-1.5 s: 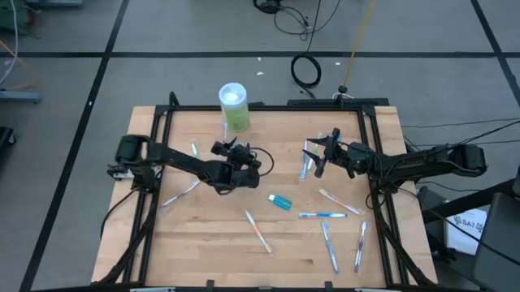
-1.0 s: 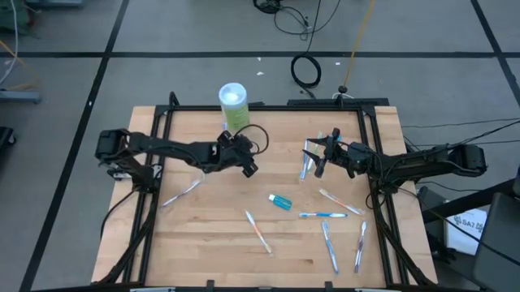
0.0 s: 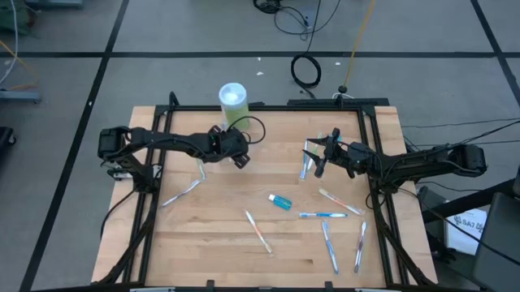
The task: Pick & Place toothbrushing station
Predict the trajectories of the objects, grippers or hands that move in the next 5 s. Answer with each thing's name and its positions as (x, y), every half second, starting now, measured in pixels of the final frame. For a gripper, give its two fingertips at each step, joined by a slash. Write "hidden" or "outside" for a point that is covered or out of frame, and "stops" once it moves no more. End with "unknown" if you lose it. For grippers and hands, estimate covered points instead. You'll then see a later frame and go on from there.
robot's left gripper: (232, 139)/(240, 147) (229, 137)/(237, 145) (224, 136)/(233, 144) (220, 135)/(229, 143) (220, 134)/(229, 143) (220, 135)/(229, 143) (212, 141)/(220, 151) (217, 144)/(223, 155) (216, 146)/(221, 156) (218, 146)/(220, 152) (220, 150)/(220, 150)
robot's right gripper: (302, 149)/(307, 140) (302, 149)/(307, 140) (302, 149)/(307, 140) (302, 149)/(307, 140) (302, 149)/(307, 139) (299, 154)/(302, 143) (272, 164)/(274, 153) stops

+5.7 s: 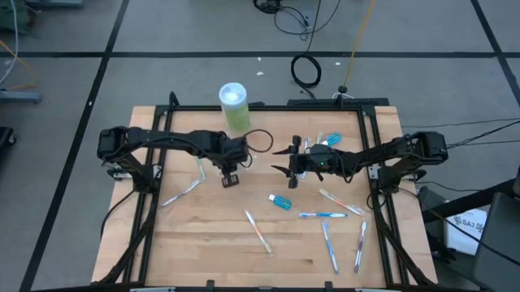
clear plastic holder: (236, 161) (239, 170) (240, 174) (240, 174) (240, 174) (240, 174) (240, 174) stops
robot's left gripper: (234, 168)/(234, 169) (238, 176)/(238, 177) (238, 179)/(238, 180) (237, 176)/(238, 179) (237, 168)/(239, 173) (245, 160)/(247, 165) (246, 162)/(248, 168) (246, 169)/(248, 174) (243, 165)/(245, 171) (240, 160)/(242, 165) (238, 163)/(241, 168)
robot's right gripper: (271, 165)/(272, 154) (271, 169)/(271, 158) (271, 169)/(271, 158) (271, 169)/(271, 158) (270, 168)/(271, 157) (266, 167)/(267, 156) (256, 161)/(258, 151) stops

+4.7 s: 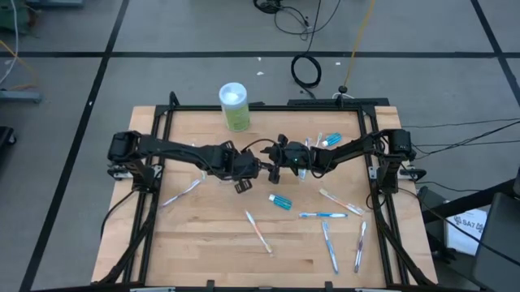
lavender and white toothbrush: (223, 162) (222, 161) (221, 161) (221, 161) (220, 160) (210, 156) (202, 152) stops
clear plastic holder: (237, 172) (236, 172) (236, 172) (236, 172) (235, 171) (226, 166) (218, 164) stops
robot's left gripper: (240, 163)/(242, 168) (235, 162)/(237, 168) (230, 161)/(233, 166) (236, 161)/(238, 166) (233, 163)/(236, 168) (223, 157)/(225, 162) (208, 151)/(211, 156) (199, 145)/(202, 150) (214, 158)/(217, 163) (208, 155)/(215, 160) (211, 156)/(221, 159)

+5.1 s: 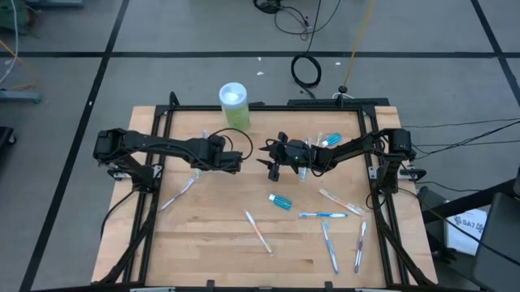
robot's left gripper: (210, 156)/(221, 159) (209, 156)/(220, 159) (205, 157)/(213, 160) (205, 155)/(212, 157) (206, 157)/(214, 159) (205, 158)/(212, 160) (205, 159)/(210, 160) (205, 155)/(210, 157) (204, 151)/(209, 154) (204, 151)/(209, 154) (201, 148)/(209, 152)

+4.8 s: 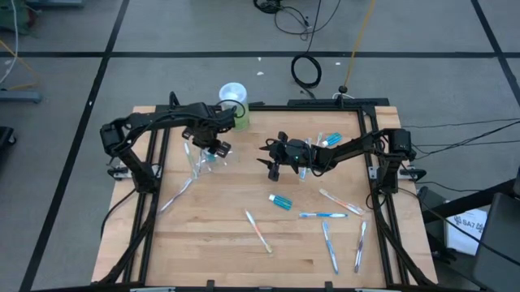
robot's left gripper: (202, 150)/(208, 153) (202, 149)/(212, 154) (201, 133)/(212, 139) (196, 126)/(205, 137) (207, 132)/(215, 144) (211, 143)/(217, 155) (215, 138)/(220, 151) (214, 127)/(220, 139) (213, 125)/(220, 137) (214, 126)/(220, 138) (202, 117)/(210, 128)
robot's right gripper: (257, 158)/(259, 149) (257, 158)/(259, 149) (257, 158)/(259, 149) (259, 157)/(262, 147) (276, 156)/(278, 145) (304, 154)/(307, 145) (310, 140)/(318, 135) (315, 135)/(323, 132) (315, 136)/(324, 134) (316, 136)/(321, 135) (310, 133)/(311, 133)

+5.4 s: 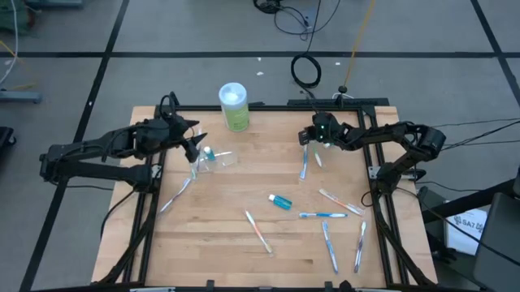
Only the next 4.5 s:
green and white toothbrush: (314, 148) (300, 139) (290, 144) (287, 149) (287, 154) stops
robot's left gripper: (200, 122)/(208, 133) (202, 125)/(209, 136) (204, 129)/(211, 139) (238, 143)/(240, 155) (265, 144)/(266, 156) (257, 141)/(258, 153) (259, 140)/(261, 152) (282, 143)/(283, 155) (285, 142)/(287, 154) (286, 147)/(286, 151)
robot's right gripper: (304, 128)/(305, 128) (289, 113)/(290, 112) (282, 129)/(282, 127) (279, 140)/(279, 138) (278, 145)/(278, 143) stops

